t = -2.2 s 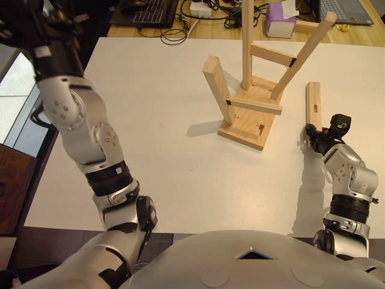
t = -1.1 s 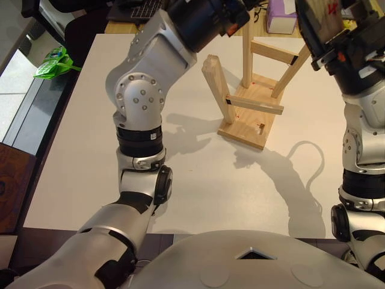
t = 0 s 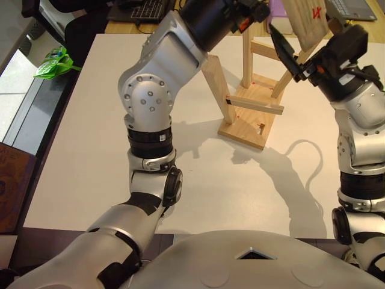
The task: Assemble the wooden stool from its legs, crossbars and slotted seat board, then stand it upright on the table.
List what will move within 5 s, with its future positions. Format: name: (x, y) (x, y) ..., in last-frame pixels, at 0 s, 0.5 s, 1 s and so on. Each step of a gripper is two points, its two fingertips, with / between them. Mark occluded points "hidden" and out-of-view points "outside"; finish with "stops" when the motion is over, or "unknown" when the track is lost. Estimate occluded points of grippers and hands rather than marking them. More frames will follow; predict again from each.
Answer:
partly assembled wooden stool: (258, 85) (258, 85) (258, 85) (258, 85) (258, 85) (258, 85) (262, 85) (269, 83) (273, 82) stops
wooden leg with red mark: (299, 3) (249, 12) (274, 15) (288, 12) (285, 12) (326, 7) (360, 19) (369, 42) (360, 83) (343, 88) (342, 91)
left gripper: outside (273, 0)/(265, 0) (303, 12)/(295, 7) (321, 7)/(313, 3) (324, 6)/(315, 2) outside outside (238, 136)/(227, 128) (252, 135)/(240, 128) (257, 136)/(245, 129) (248, 147)/(236, 138)
right gripper: (269, 23)/(330, 18) outside outside outside outside outside outside outside (377, 63)/(381, 69) (352, 71)/(363, 78) (348, 75)/(359, 82)

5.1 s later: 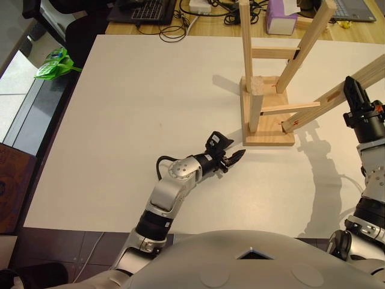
wooden leg with red mark: (342, 92) (340, 90) (338, 88) (337, 90) (336, 90) (333, 90) (329, 90) (325, 93) (319, 96) (317, 93) (318, 91)
left gripper: (246, 149)/(234, 140) (257, 145)/(244, 136) (267, 141)/(254, 132) (266, 141)/(254, 132) (266, 140)/(253, 132) (265, 139)/(252, 130) (263, 138)/(250, 129) (264, 137)/(251, 129) (266, 138)/(253, 129) (270, 135)/(257, 125) (280, 128)/(267, 115)
right gripper: (348, 76)/(359, 82) (344, 74)/(357, 82) (340, 73)/(356, 81) (335, 77)/(350, 85) (333, 78)/(348, 85) (326, 79)/(345, 83) (319, 79)/(341, 82) (313, 80)/(333, 80) (317, 64)/(335, 61) (328, 39)/(352, 33) outside

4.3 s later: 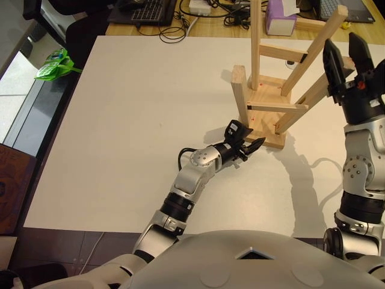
partly assembled wooden stool: (273, 85) (273, 83) (273, 81) (273, 81) (274, 82) (282, 81) (290, 80) (294, 80) stops
wooden leg with red mark: (316, 94) (318, 92) (319, 90) (319, 91) (321, 91) (335, 85) (348, 79) (355, 74) stops
left gripper: (266, 137)/(253, 129) (276, 130)/(263, 119) (287, 124)/(273, 109) (261, 123)/(248, 113) (236, 125)/(224, 120) (253, 126)/(242, 118) (270, 126)/(260, 117) (240, 133)/(229, 120) (275, 124)/(255, 96) (313, 112)/(286, 80) (321, 107)/(295, 79)
right gripper: (328, 39)/(352, 33) outside outside outside (353, 91)/(366, 87) (342, 103)/(353, 101) (331, 114)/(340, 115) (332, 115)/(337, 114) (332, 111)/(348, 104) (329, 109)/(355, 99) (329, 107)/(356, 98)

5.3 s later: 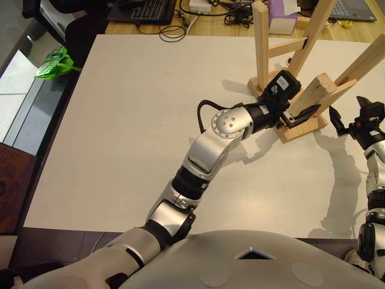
wooden leg with red mark: (356, 72) (355, 70) (353, 66) (352, 65) (351, 64) (351, 64) (351, 64) (351, 64) (351, 64) (353, 65) (357, 70)
left gripper: (321, 105)/(300, 83) (325, 107)/(304, 85) (323, 102)/(305, 85) (328, 104)/(309, 84) (331, 100)/(314, 83) (332, 96)/(317, 82) (331, 95)/(317, 82) (331, 95)/(317, 82) (332, 96)/(318, 82) (333, 97)/(319, 83) (327, 95)/(313, 82)
right gripper: (330, 106)/(357, 96) (329, 104)/(357, 94) (335, 95)/(363, 87) (342, 89)/(372, 80) (342, 87)/(372, 78) (355, 85)/(380, 77) (378, 45)/(384, 44) (378, 25)/(384, 29) (366, 31)/(379, 33) (367, 33)/(381, 36) (376, 38)/(384, 43)

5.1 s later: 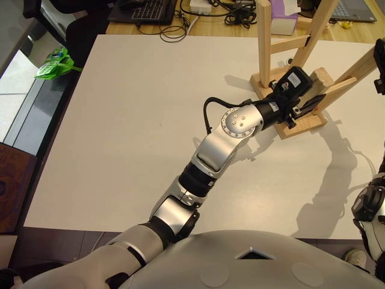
left gripper: (326, 94)/(312, 81) (326, 94)/(312, 81) (324, 94)/(310, 81) (324, 94)/(310, 81) (325, 93)/(312, 80) (328, 93)/(311, 77) (333, 96)/(308, 69) (337, 97)/(305, 61) (334, 94)/(299, 57) (330, 91)/(294, 53) (328, 91)/(291, 53)
right gripper: (378, 39)/(384, 45) (381, 42)/(384, 48) (382, 44)/(384, 50) (369, 50)/(377, 56) (360, 61)/(374, 66) (363, 67)/(379, 72) (370, 64)/(382, 69) (371, 65)/(381, 69) (350, 81)/(358, 81) (330, 97)/(336, 93) (318, 96)/(326, 92)

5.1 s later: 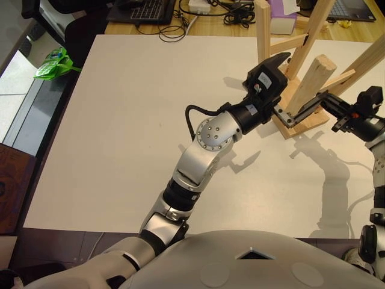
wooden leg with red mark: (358, 69) (359, 75) (359, 76) (359, 73) (360, 73) (361, 75) stops
left gripper: (328, 92)/(291, 54) (327, 90)/(289, 55) (326, 94)/(290, 58) (324, 95)/(289, 60) (323, 96)/(287, 61) (321, 96)/(286, 62) (319, 97)/(285, 63) (319, 97)/(284, 64) (319, 97)/(284, 64) (314, 97)/(279, 64) (295, 85)/(258, 57)
right gripper: (316, 95)/(324, 92) (315, 108)/(320, 102) (318, 99)/(325, 93) (326, 82)/(334, 77) (332, 73)/(340, 68) (335, 72)/(343, 68) (338, 72)/(346, 68) (343, 50)/(352, 48) (346, 29)/(354, 28) (331, 58)/(340, 57) outside

